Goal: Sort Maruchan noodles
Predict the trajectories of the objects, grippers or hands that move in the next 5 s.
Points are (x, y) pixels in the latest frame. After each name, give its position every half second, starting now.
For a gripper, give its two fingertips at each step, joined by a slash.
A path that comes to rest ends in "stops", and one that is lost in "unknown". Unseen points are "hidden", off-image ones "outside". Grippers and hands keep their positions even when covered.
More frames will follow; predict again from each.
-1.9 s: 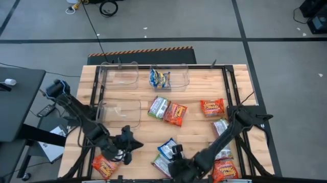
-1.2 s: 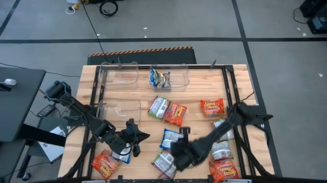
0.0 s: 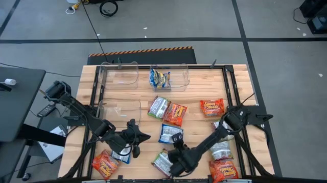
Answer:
blue noodle packet: (171, 134) (167, 135) (167, 137) (163, 133) (164, 134) (158, 116) (158, 111) (160, 111) (162, 112) stops
robot's left gripper: (151, 137)/(151, 137) (152, 132)/(152, 134) (157, 126)/(158, 134) (167, 131)/(167, 141) (170, 133)/(170, 137) (159, 113)/(160, 116) (157, 116)/(157, 118) (168, 118)/(167, 118) (168, 118)/(168, 118) (167, 119)/(167, 119) (169, 116)/(170, 117)
robot's right gripper: (176, 142)/(176, 141) (172, 132)/(172, 132) (172, 134)/(172, 134) (167, 133)/(167, 133) (161, 130)/(161, 129) (185, 112)/(186, 106) (173, 116)/(174, 110) (176, 112)/(177, 112) (170, 112)/(172, 112) (172, 107)/(172, 106) (169, 109)/(169, 108)

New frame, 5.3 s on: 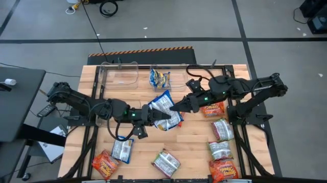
blue noodle packet: (166, 110) (166, 109) (161, 100) (168, 90) (175, 81) (180, 78) (183, 79) (183, 78) (183, 78) (183, 78) (180, 78)
robot's left gripper: (171, 115)/(171, 115) (171, 114)/(171, 116) (163, 105)/(163, 113) (126, 97)/(130, 110) (118, 85)/(124, 95) (121, 68)/(129, 75) (122, 59)/(131, 66) (123, 62)/(131, 69) (124, 67)/(131, 75) stops
robot's right gripper: (169, 110)/(170, 109) (169, 108)/(170, 107) (167, 97)/(167, 96) (172, 80)/(175, 80) (175, 76)/(178, 75) (182, 75)/(185, 74) (183, 73)/(187, 72) (161, 79)/(165, 78) (160, 80)/(166, 79) (163, 75)/(163, 75) (159, 71)/(159, 71)

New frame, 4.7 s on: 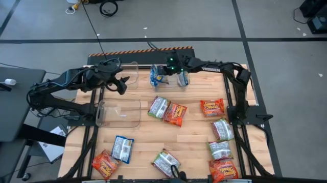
robot's left gripper: (123, 70)/(130, 77) (123, 68)/(130, 75) (124, 67)/(131, 74) (124, 67)/(131, 74) (124, 67)/(131, 74) (121, 69)/(127, 76) (118, 71)/(125, 78) (117, 86)/(120, 95) (114, 101)/(115, 110) (121, 113)/(122, 122) (125, 110)/(127, 119)
robot's right gripper: (159, 73)/(159, 73) (161, 71)/(161, 71) (158, 72)/(158, 73) (158, 75)/(158, 75) (158, 76)/(159, 77) (159, 76)/(161, 77) (159, 74)/(161, 76) (141, 106)/(143, 103) (134, 151)/(134, 145) (136, 155)/(133, 152) (136, 156)/(131, 152)

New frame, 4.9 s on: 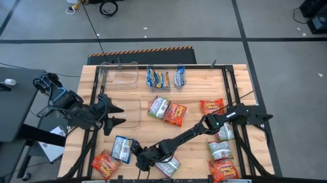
blue noodle packet: (122, 149) (122, 149) (122, 149) (122, 149) (123, 148) (125, 148) (141, 143) (161, 138) (180, 132) (187, 125) (191, 123)
robot's left gripper: (124, 111)/(127, 120) (126, 105)/(129, 114) (119, 111)/(121, 121) (112, 116)/(113, 125) (110, 119)/(111, 129) (111, 118)/(111, 128) (114, 113)/(116, 123) (123, 103)/(126, 114) (122, 99)/(124, 111) (116, 88)/(118, 100) (111, 84)/(114, 95)
robot's right gripper: (136, 155)/(132, 152) (135, 151)/(129, 148) (131, 155)/(127, 153) (131, 151)/(128, 149) (131, 151)/(126, 147) (128, 150)/(128, 150) (142, 150)/(142, 149) (161, 125)/(161, 125) (179, 132)/(179, 132) (186, 117)/(187, 115) (190, 119)/(192, 111)

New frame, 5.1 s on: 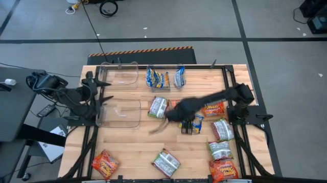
blue noodle packet: (192, 123) (193, 117) (189, 115) (189, 115) (188, 115) (184, 109) (176, 91) (170, 76) (172, 77) stops
orange noodle packet: (177, 110) (177, 108) (172, 103) stops
robot's left gripper: (112, 85)/(115, 97) (118, 93)/(120, 104) (122, 99)/(124, 110) (123, 99)/(124, 110) (123, 100)/(124, 111) (123, 99)/(125, 110) (128, 92)/(131, 103) (127, 91)/(130, 102) (126, 86)/(130, 97) (128, 83)/(131, 94) (128, 84)/(131, 94)
robot's right gripper: (189, 127)/(190, 118) (190, 126)/(193, 119) (188, 123)/(188, 115) (191, 126)/(190, 120) (191, 123)/(191, 119) (183, 119)/(184, 118) (169, 77)/(169, 77) (172, 77)/(173, 77) (171, 75)/(174, 74) (155, 73)/(158, 72) (160, 78)/(163, 77)

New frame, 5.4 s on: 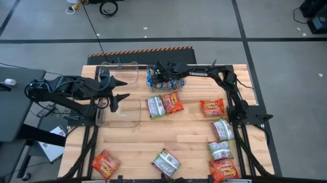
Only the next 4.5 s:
blue noodle packet: (180, 79) (179, 79) (179, 79) (180, 79) (180, 79) (182, 76) (184, 76) (185, 76) stops
blue noodle packet: (172, 79) (171, 79) (171, 79) (172, 80) (172, 79) (174, 77) (175, 77) (177, 77) stops
blue noodle packet: (156, 78) (154, 78) (154, 78) (155, 79) (155, 78) (159, 76) (160, 75) stops
clear plastic bin: (166, 78) (165, 78) (165, 78) (166, 78) (166, 78) (169, 76) (170, 76) stops
robot's right gripper: (159, 79)/(163, 79) (157, 80)/(157, 80) (155, 77)/(155, 77) (161, 82)/(163, 82) (153, 75)/(155, 74) (160, 78)/(162, 77) (161, 74)/(163, 73) (170, 77)/(172, 76) (162, 75)/(164, 73) (171, 70)/(172, 68)

